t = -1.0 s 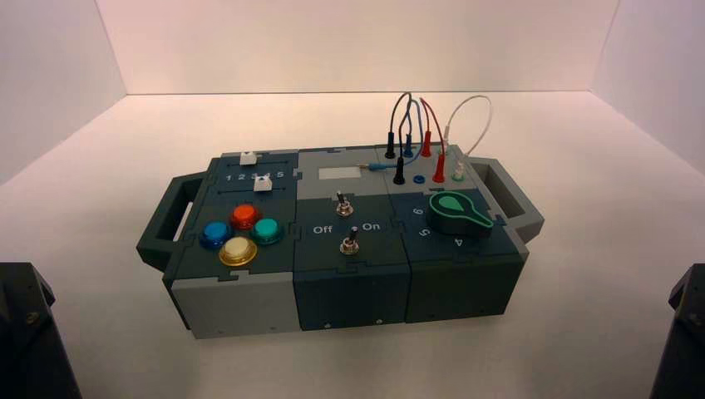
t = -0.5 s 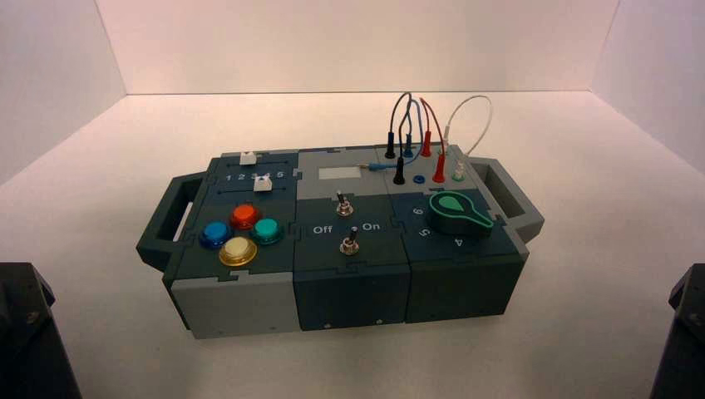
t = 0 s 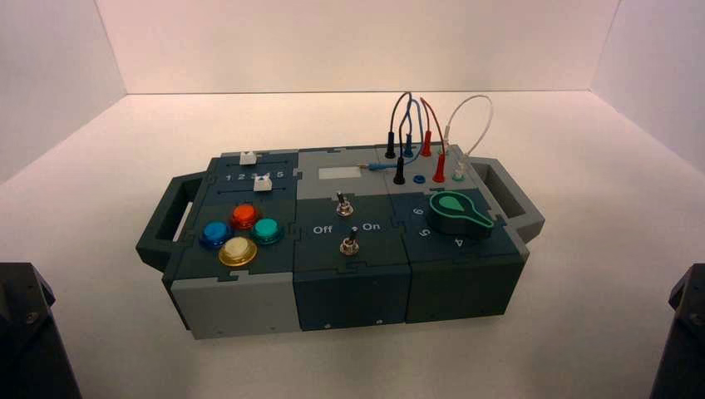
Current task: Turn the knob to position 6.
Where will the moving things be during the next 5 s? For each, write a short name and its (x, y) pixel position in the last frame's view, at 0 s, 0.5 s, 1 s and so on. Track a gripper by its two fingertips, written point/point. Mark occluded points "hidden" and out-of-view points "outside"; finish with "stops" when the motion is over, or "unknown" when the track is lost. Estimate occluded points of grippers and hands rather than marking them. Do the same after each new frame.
left gripper: outside (225, 48)/(231, 45) (248, 90)/(256, 86) (251, 107)/(259, 101) (261, 119)/(269, 114) (276, 131)/(284, 126) (277, 136)/(285, 131) (272, 140)/(281, 135) stops
right gripper: outside (552, 19)/(556, 23) (573, 29)/(578, 34) (543, 82)/(550, 87) (522, 141)/(530, 145) (514, 172)/(522, 176) (499, 207)/(506, 211) (492, 222)/(500, 227) (484, 227)/(492, 231) (476, 232)/(484, 235) (467, 237)/(474, 241)

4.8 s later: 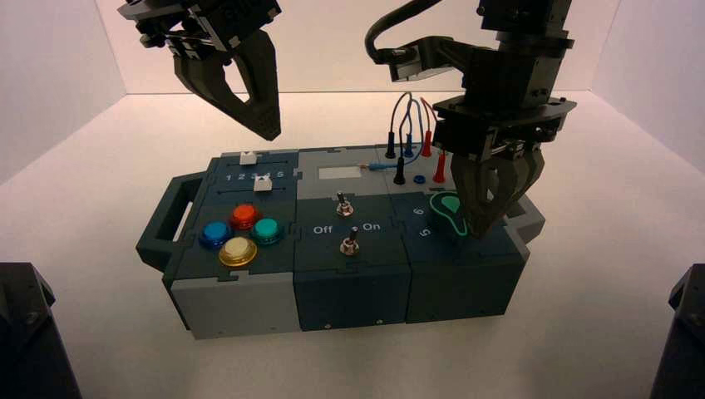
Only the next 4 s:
left gripper: (270, 141)/(279, 136) (266, 140)/(275, 134) (261, 142)/(270, 136) (256, 145)/(265, 139) (252, 148)/(261, 142) stops
right gripper: (471, 235)/(479, 238) (460, 241)/(467, 244) (441, 235)/(449, 238) (421, 225)/(428, 227) (404, 216)/(411, 218) (401, 211)/(408, 213) (405, 198)/(412, 200) (411, 183)/(418, 185) (414, 174)/(422, 176)

